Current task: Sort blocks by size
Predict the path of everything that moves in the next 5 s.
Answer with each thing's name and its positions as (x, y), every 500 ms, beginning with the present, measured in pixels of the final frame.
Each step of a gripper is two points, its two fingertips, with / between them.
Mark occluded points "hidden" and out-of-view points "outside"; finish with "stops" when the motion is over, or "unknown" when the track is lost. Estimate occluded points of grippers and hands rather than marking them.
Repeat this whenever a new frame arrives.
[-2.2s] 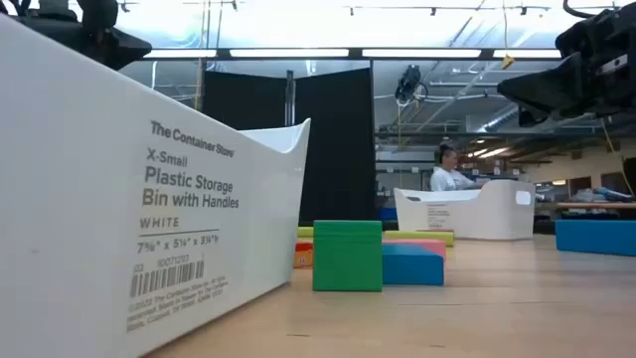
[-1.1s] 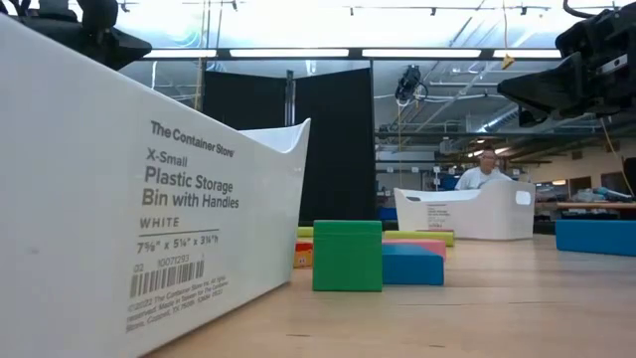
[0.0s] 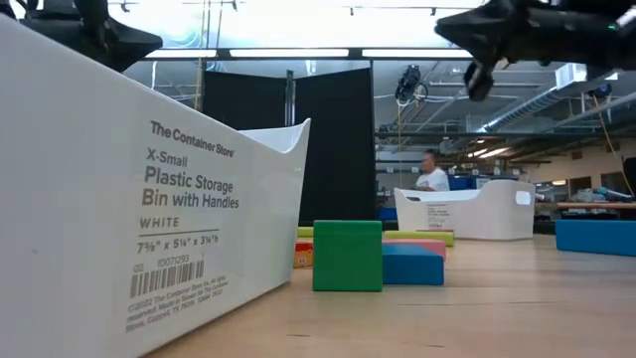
long blue block: (600, 238) (600, 238) (600, 238) (594, 231) (562, 196) (530, 161) (486, 122) (439, 83) (393, 43) (432, 148) (445, 184)
robot's left gripper: (168, 49)/(168, 47) (185, 81)/(185, 79) (189, 79)/(190, 72) (190, 65)/(190, 57) (190, 65)/(190, 57) (190, 64)/(190, 56) (190, 64)/(190, 56) (190, 62)/(190, 54) (190, 62)/(190, 54) (192, 74)/(192, 66) (196, 116)/(198, 110)
robot's right gripper: (435, 26)/(433, 31) (520, 106)/(519, 109) (588, 202)/(592, 198) (593, 250)/(610, 236) (590, 261)/(598, 257) (523, 192)/(528, 190) outside/(430, 1) outside (370, 50)/(370, 64) (434, 160)/(446, 159) (408, 144)/(432, 142)

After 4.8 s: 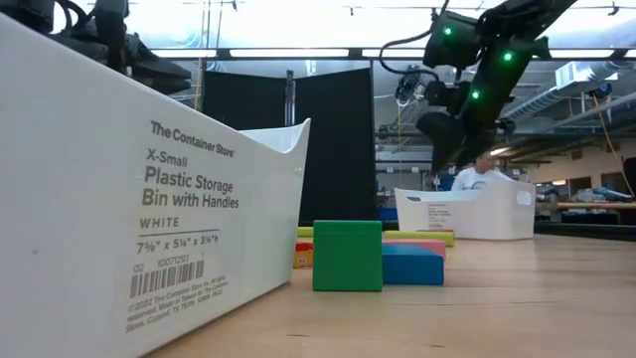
robot's left gripper: (196, 94)/(197, 85) (159, 130)/(161, 127) (147, 177)/(135, 181) (132, 213)/(121, 226) (131, 242)/(124, 252) (144, 228)/(142, 235) outside (133, 39)/outside (169, 104)/outside outside (169, 123)/(174, 108)
robot's right gripper: (434, 172)/(458, 166) (398, 114)/(416, 117) (399, 112)/(413, 115) (396, 109)/(409, 112) (395, 108)/(409, 111) (395, 108)/(409, 111) (395, 108)/(408, 111) (392, 104)/(405, 107) (389, 97)/(400, 103) (381, 106)/(384, 116) (366, 146)/(367, 153)

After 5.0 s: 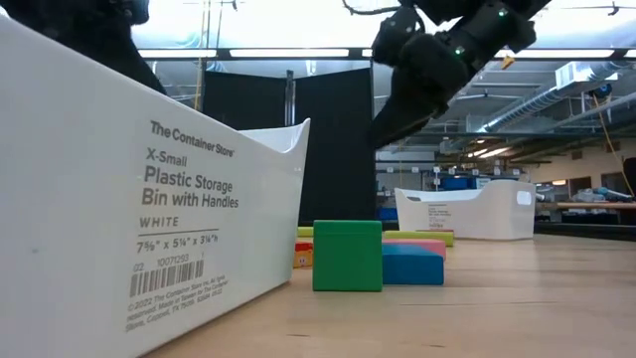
long yellow-green block: (417, 239) (414, 227) (411, 215) (408, 203) hidden hidden hidden hidden hidden hidden hidden
robot's left gripper: (169, 123)/(174, 108) (179, 123)/(188, 110) (181, 121)/(189, 109) (186, 116)/(195, 101) (187, 114)/(197, 99) (192, 125)/(207, 111) (152, 171)/(178, 165) (121, 193)/(156, 199) (113, 207)/(144, 218) (97, 233)/(126, 241) (97, 236)/(120, 243)
robot's right gripper: (366, 146)/(367, 153) (401, 230)/(403, 224) (407, 248)/(407, 244) (380, 188)/(381, 188) outside/(376, 13) (428, 143)/(434, 142) (415, 149)/(434, 151) (399, 126)/(414, 133) (397, 120)/(410, 128) stops

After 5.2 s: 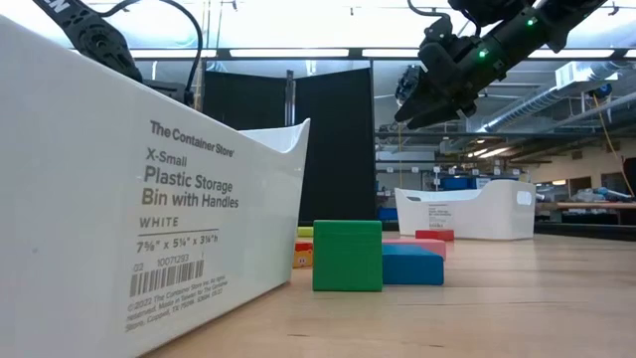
small yellow block: hidden hidden hidden (216, 43) hidden (84, 1) hidden hidden hidden hidden hidden
long pink block: (403, 251) (403, 251) (403, 251) (403, 251) (403, 251) (403, 251) (403, 251) (403, 251) (403, 251) (403, 251) (394, 233)
robot's left gripper: (88, 237)/(110, 244) (84, 238)/(100, 244) (149, 198)/(158, 199) outside outside (150, 91)/(102, 35) (215, 54)/(176, 3) (182, 29)/(179, 2) (183, 58)/(186, 33) stops
robot's right gripper: (397, 120)/(409, 127) (397, 120)/(409, 127) (396, 116)/(407, 124) (394, 113)/(405, 121) (393, 110)/(403, 118) (391, 106)/(401, 116) (391, 100)/(399, 111) (401, 103)/(395, 119) (425, 185)/(400, 193) (421, 264)/(400, 255) (416, 269)/(407, 264)

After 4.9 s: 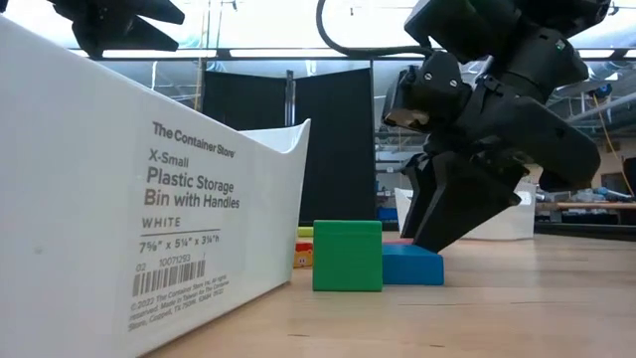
long pink block: (401, 251) (363, 162) (402, 29) hidden hidden hidden hidden hidden hidden hidden hidden
robot's left gripper: (184, 56)/(189, 32) (186, 51)/(192, 23) (186, 50)/(193, 21) (188, 53)/(197, 23) (197, 67)/(209, 39) (208, 91)/(222, 68) (209, 137)/(221, 123) (202, 188)/(209, 187) (210, 187)/(218, 186) (203, 184)/(205, 187) (217, 179)/(221, 176)
robot's right gripper: (416, 268)/(407, 263) (388, 162)/(381, 164) outside (461, 140)/(467, 140) (449, 152)/(465, 154) (437, 56)/(428, 84) (460, 2)/(426, 50) (450, 11)/(423, 55) (450, 14)/(424, 58) stops

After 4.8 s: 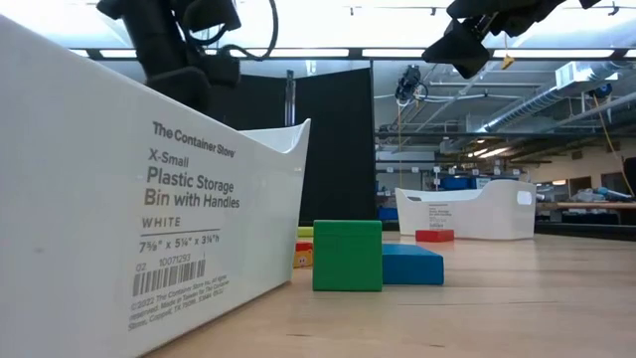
yellow-green block: (324, 234) (324, 234) (324, 234) (324, 234) (324, 234) (324, 234) (324, 234) (324, 234) (324, 234) (317, 207) (308, 175)
robot's left gripper: (212, 168)/(213, 169) (212, 206)/(213, 199) (206, 241)/(211, 241) (209, 249)/(212, 251) (254, 141)/(251, 132) (140, 94)/(97, 56) (190, 98)/outside (215, 30)/outside (194, 97)/(201, 75) (197, 104)/(212, 88) (197, 104)/(213, 85)
robot's right gripper: (449, 15)/(425, 58) (452, 20)/(427, 61) (453, 18)/(427, 60) (452, 18)/(427, 60) (451, 17)/(426, 59) (437, 18)/(416, 57) (421, 46)/(407, 78) (344, 178)/(343, 177) (325, 225)/(323, 220) (326, 237)/(325, 235) (317, 197)/(317, 197)

